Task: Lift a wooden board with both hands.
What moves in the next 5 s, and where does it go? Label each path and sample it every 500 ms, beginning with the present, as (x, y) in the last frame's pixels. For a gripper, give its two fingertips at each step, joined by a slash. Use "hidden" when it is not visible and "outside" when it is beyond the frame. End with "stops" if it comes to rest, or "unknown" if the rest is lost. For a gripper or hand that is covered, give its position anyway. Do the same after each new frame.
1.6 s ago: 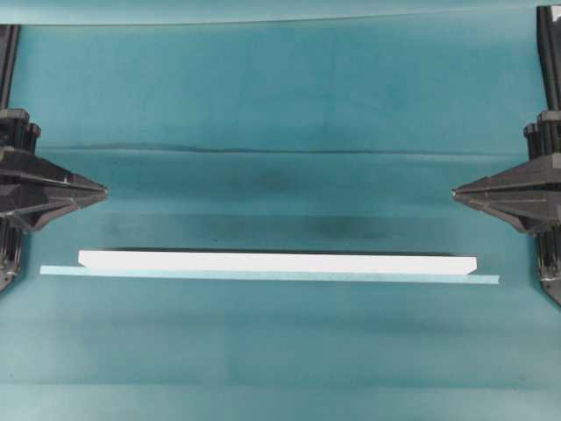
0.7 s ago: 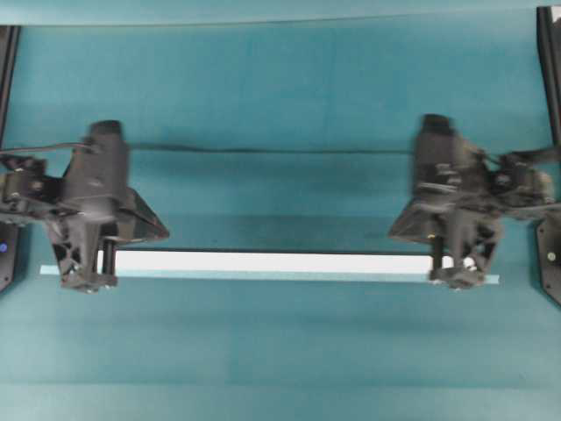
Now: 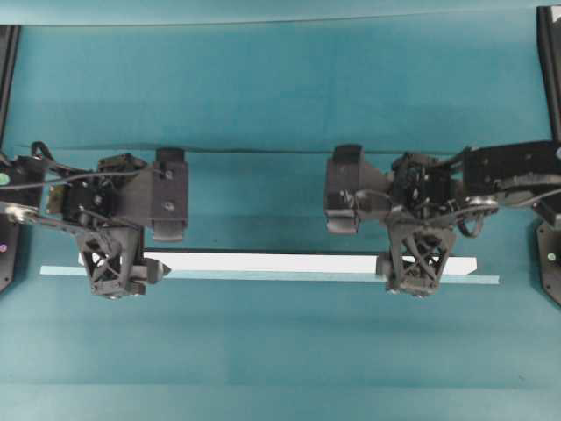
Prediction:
long white wooden board: (278, 262) (278, 262) (278, 262) (278, 262) (278, 262) (278, 262) (279, 258) (279, 250) (285, 242) (289, 234) (291, 221)
left gripper: (167, 226)/(170, 270) (173, 232)/(176, 275) (179, 237)/(181, 279) (181, 244)/(183, 276) (181, 253)/(181, 270) (181, 252)/(181, 270) (180, 248)/(180, 266) (173, 240)/(173, 259) (173, 232)/(173, 252) (173, 225)/(173, 246) (172, 213)/(172, 235)
right gripper: (380, 228)/(379, 269) (374, 236)/(373, 278) (369, 244)/(367, 287) (366, 249)/(365, 283) (366, 255)/(366, 273) (366, 255)/(366, 272) (369, 251)/(369, 269) (370, 242)/(370, 260) (379, 233)/(379, 253) (384, 223)/(384, 245) (389, 209)/(389, 232)

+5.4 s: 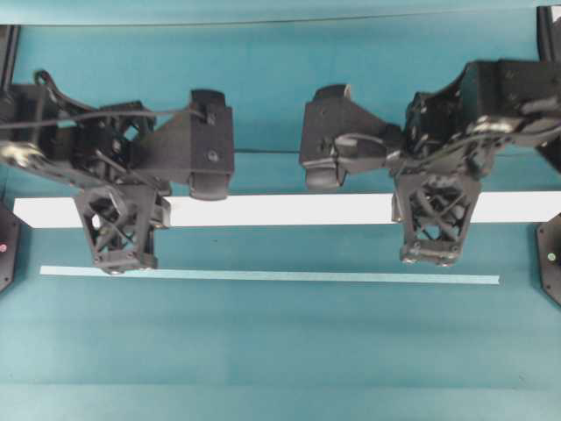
long white wooden board: (292, 210) (290, 193) (288, 179) (286, 175) (284, 171) (280, 178) (282, 202) (280, 217) (280, 227) (280, 237) (278, 247)
left gripper: (167, 200)/(167, 225) (163, 179)/(163, 206) (163, 162)/(163, 191) (161, 159)/(161, 188) (159, 155)/(159, 185) (162, 162)/(162, 190) (169, 189)/(169, 212) (175, 206)/(175, 228) (178, 219)/(178, 239) (182, 230)/(182, 249) (183, 239)/(183, 258)
right gripper: (396, 196)/(396, 221) (404, 180)/(404, 207) (407, 168)/(407, 197) (404, 163)/(404, 192) (401, 159)/(401, 188) (387, 165)/(387, 193) (368, 193)/(367, 218) (363, 209)/(362, 230) (357, 217)/(357, 238) (352, 227)/(352, 247) (348, 240)/(348, 259)

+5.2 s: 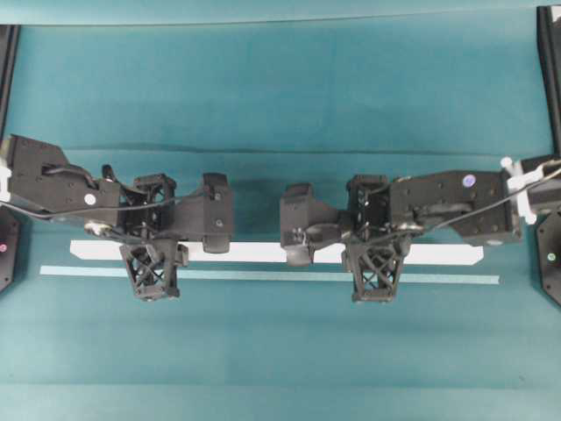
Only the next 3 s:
left gripper: (183, 243)/(183, 261) (186, 247)/(186, 265) (188, 250)/(188, 268) (190, 252)/(190, 270) (191, 252)/(191, 269) (193, 247)/(194, 273) (194, 238)/(197, 279)
right gripper: (346, 246)/(346, 264) (346, 250)/(346, 268) (346, 254)/(346, 272) (346, 256)/(346, 274) (347, 255)/(347, 274) (347, 250)/(346, 279) (347, 243)/(345, 284)

